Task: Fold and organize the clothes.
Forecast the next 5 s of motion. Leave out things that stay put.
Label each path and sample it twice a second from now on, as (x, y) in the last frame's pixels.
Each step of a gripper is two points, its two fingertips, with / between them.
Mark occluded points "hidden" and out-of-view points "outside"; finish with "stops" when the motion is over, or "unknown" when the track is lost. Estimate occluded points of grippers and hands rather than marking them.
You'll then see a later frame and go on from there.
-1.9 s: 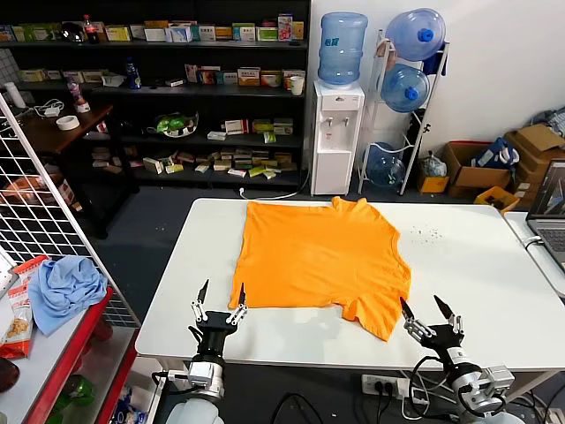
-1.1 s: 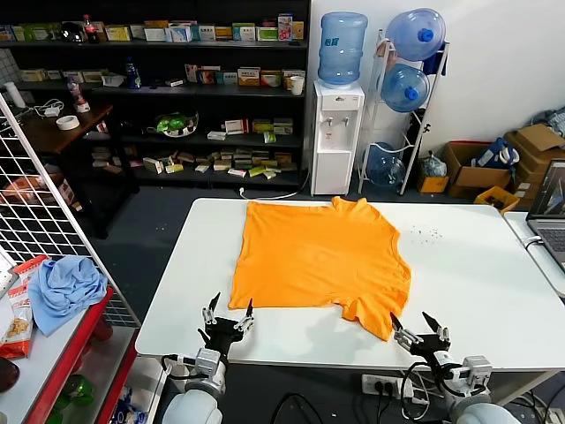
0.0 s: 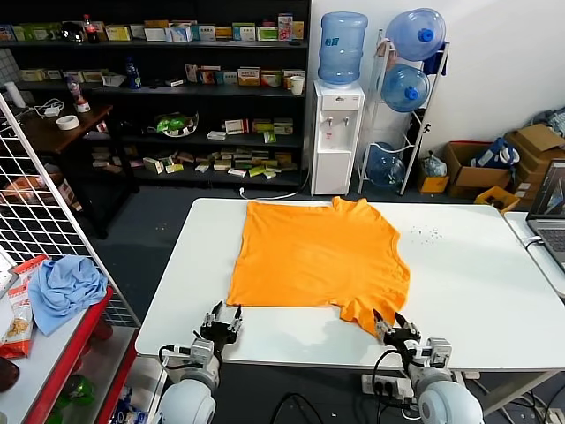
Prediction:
orange T-shirt: (322, 261) (321, 261) (321, 261) (322, 262) (322, 271) (322, 285) (323, 286) (323, 272) (320, 269) stops
robot's left gripper: (220, 303)/(239, 306) (222, 301)/(231, 302) (215, 298)/(240, 300) (223, 300)/(231, 300) (223, 303)/(225, 303) (214, 322)/(216, 322) (221, 311)/(223, 311) (223, 292)/(225, 292) (221, 281)/(224, 282) (211, 282)/(229, 285) (206, 292)/(237, 296)
robot's right gripper: (393, 314)/(377, 313) (390, 317)/(388, 317) (390, 317)/(388, 317) (394, 318)/(391, 318) (405, 324)/(402, 324) (415, 340)/(412, 340) (416, 314)/(414, 314) (419, 292)/(416, 292) (411, 286)/(406, 286) (423, 296)/(399, 299) (426, 312)/(398, 313)

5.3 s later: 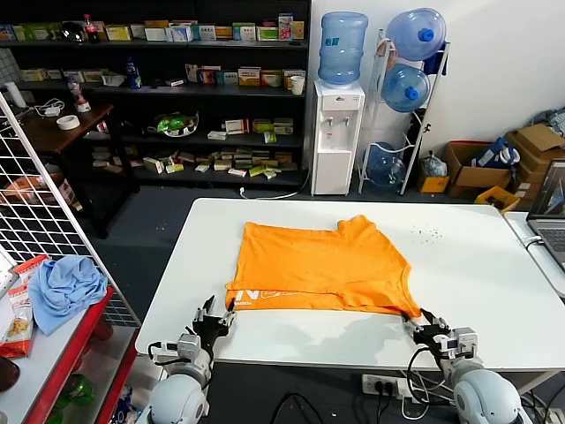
orange T-shirt: (320, 269) (319, 271) (317, 280) (318, 288) (318, 290) (318, 290) (318, 290) (318, 290) (317, 290) (312, 289) (305, 292)
robot's left gripper: (212, 296)/(233, 299) (221, 302)/(225, 302) (220, 307)/(222, 308) (217, 321)/(224, 322) (210, 303)/(237, 308) (219, 266)/(249, 271) (231, 237)/(258, 241) (228, 234)/(255, 239) (223, 239)/(248, 243) (227, 246)/(236, 248) (217, 249)/(219, 249)
robot's right gripper: (421, 313)/(404, 314) (416, 315)/(413, 315) (418, 328)/(416, 328) (422, 337)/(412, 338) (426, 302)/(397, 306) (417, 263)/(387, 263) (403, 235)/(377, 234) (392, 241)/(367, 239) (378, 246)/(360, 245) (371, 247)/(367, 247) (380, 249)/(377, 249)

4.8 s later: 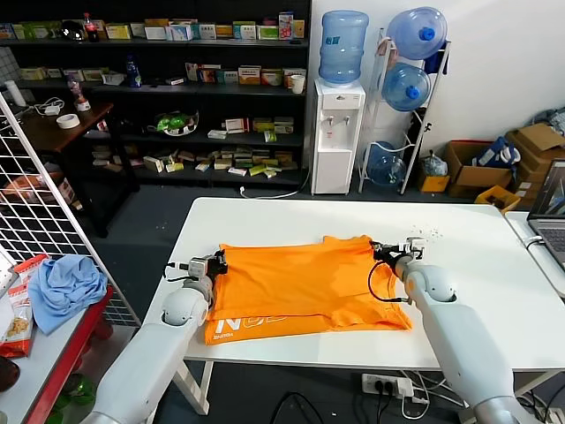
orange T-shirt: (305, 288) (305, 301) (305, 308) (305, 308) (305, 308) (300, 307) (282, 304) (250, 298) (258, 299) (272, 300) (281, 300)
robot's left gripper: (222, 249)/(223, 249) (215, 256)/(217, 257) (220, 292)/(223, 293) (202, 302)/(225, 306) (200, 314)/(230, 316) (210, 312)/(221, 313) (196, 301)/(198, 301) (151, 278)/(154, 278) (205, 279)/(208, 279) (270, 288)/(273, 288) (312, 284)/(315, 285)
robot's right gripper: (375, 245)/(372, 245) (388, 270)/(386, 271) (393, 304)/(387, 306) (400, 304)/(374, 311) (402, 306)/(370, 314) (401, 306)/(369, 315) (400, 307)/(368, 315) (406, 296)/(374, 302) (419, 286)/(385, 289) (422, 286)/(388, 288) (423, 285)/(389, 287)

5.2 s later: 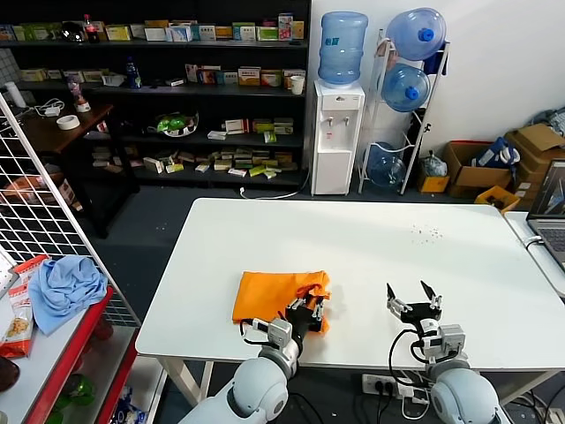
orange T-shirt: (283, 300) (285, 301) (285, 301) (285, 301) (285, 301) (285, 301) (285, 301) (285, 301) (285, 301) (284, 301) (271, 299)
robot's left gripper: (315, 289)/(326, 292) (309, 297)/(338, 308) (278, 276)/(310, 285) (249, 267)/(280, 275) (234, 265)/(266, 271) (228, 263)/(260, 269) (211, 277)/(242, 279) (219, 284)/(247, 283) (233, 295)/(260, 295) (242, 297)/(261, 298) (239, 293)/(242, 293)
robot's right gripper: (423, 284)/(389, 286) (419, 283)/(385, 286) (399, 288)/(367, 294) (361, 293)/(333, 306) (333, 279)/(308, 296) (343, 265)/(316, 278) (363, 262)/(333, 270) (371, 264)/(340, 271) (371, 267)/(340, 273) (371, 269)/(339, 275) (368, 270)/(336, 277)

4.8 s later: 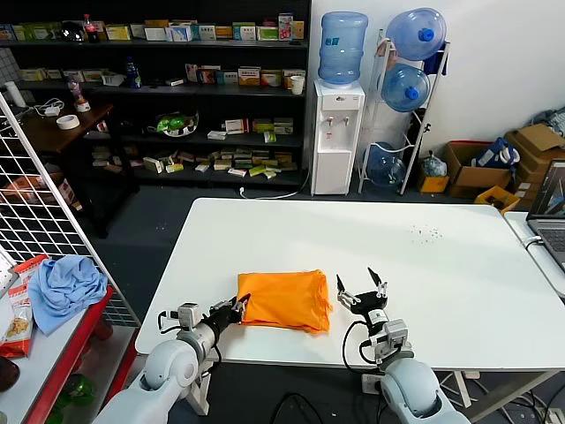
orange T-shirt: (283, 300) (252, 296) (181, 278) (178, 272) (174, 265) (177, 263) (212, 276) (260, 280) (298, 282) (308, 286) (312, 287)
robot's left gripper: (243, 296)/(252, 296) (217, 289)/(220, 289) (148, 266)/(151, 267) (95, 236)/(99, 237) (119, 244)/(122, 246) (182, 255)/(185, 257) (239, 270)/(242, 271) (293, 278)/(296, 279) (332, 276)/(340, 276) (335, 276)/(362, 277) (297, 257)/(329, 260)
robot's right gripper: (370, 270)/(339, 277) (365, 271)/(334, 278) (365, 269)/(333, 276) (363, 271)/(331, 278) (363, 275)/(331, 282) (370, 277)/(338, 284) (389, 276)/(356, 282) (402, 280)/(369, 285) (412, 287)/(379, 290) (405, 284)/(372, 287) (385, 284)/(355, 281)

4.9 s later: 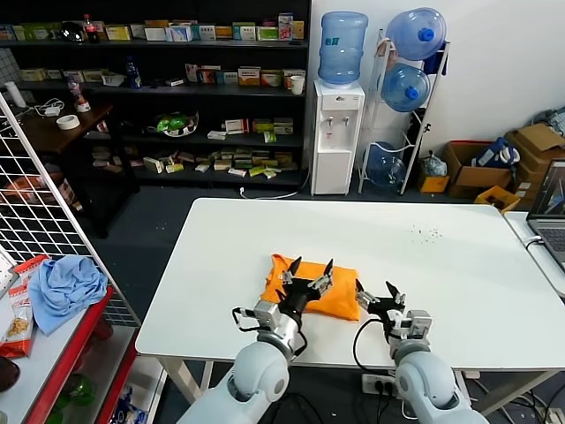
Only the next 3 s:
robot's left gripper: (305, 259)/(338, 261) (269, 258)/(301, 261) (256, 260)/(288, 262) (247, 261)/(278, 262) (225, 261)/(258, 261) (203, 267)/(237, 270) (198, 276)/(234, 283)
robot's right gripper: (389, 285)/(359, 282) (375, 283)/(350, 276) (358, 278)/(349, 275) (354, 267)/(352, 267) (362, 259)/(349, 260) (390, 270)/(358, 275) (416, 279)/(380, 284)

